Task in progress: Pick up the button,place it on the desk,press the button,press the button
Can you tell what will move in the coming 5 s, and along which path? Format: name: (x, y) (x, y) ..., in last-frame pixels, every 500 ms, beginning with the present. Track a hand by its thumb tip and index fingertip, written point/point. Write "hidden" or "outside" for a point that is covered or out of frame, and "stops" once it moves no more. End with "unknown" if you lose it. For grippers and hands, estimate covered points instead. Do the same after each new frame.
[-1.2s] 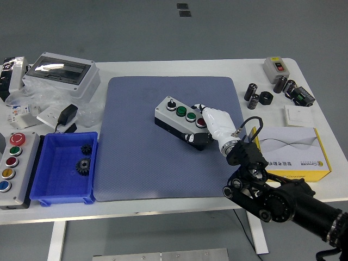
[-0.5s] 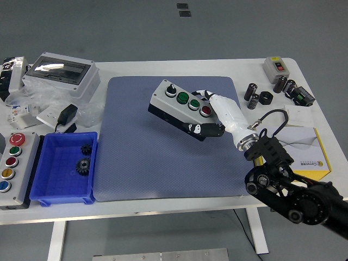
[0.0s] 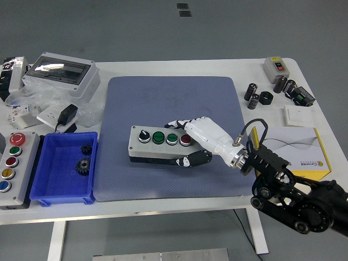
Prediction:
grey four-button control box: (165, 146) (168, 151) (172, 151) (172, 151) (172, 151) (172, 151) (173, 152) (173, 153) (170, 151) stops
white and black robot hand: (171, 162)/(165, 126) (175, 165)/(167, 131) (175, 163)/(169, 128) (182, 144)/(173, 110) (200, 155)/(190, 123) (207, 156)/(197, 144) (203, 147)/(194, 145) (196, 134)/(187, 131) (200, 104)/(190, 95) (227, 90)/(226, 76) (237, 87)/(255, 65)

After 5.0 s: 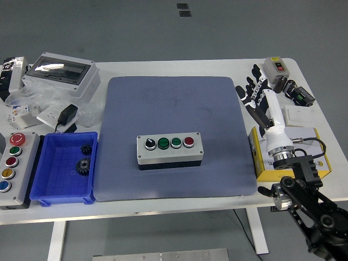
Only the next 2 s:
white and black robot hand: (237, 87)/(255, 65) (264, 79)/(254, 69) (264, 80)/(249, 72) (263, 81)/(247, 73) (266, 80)/(251, 73)

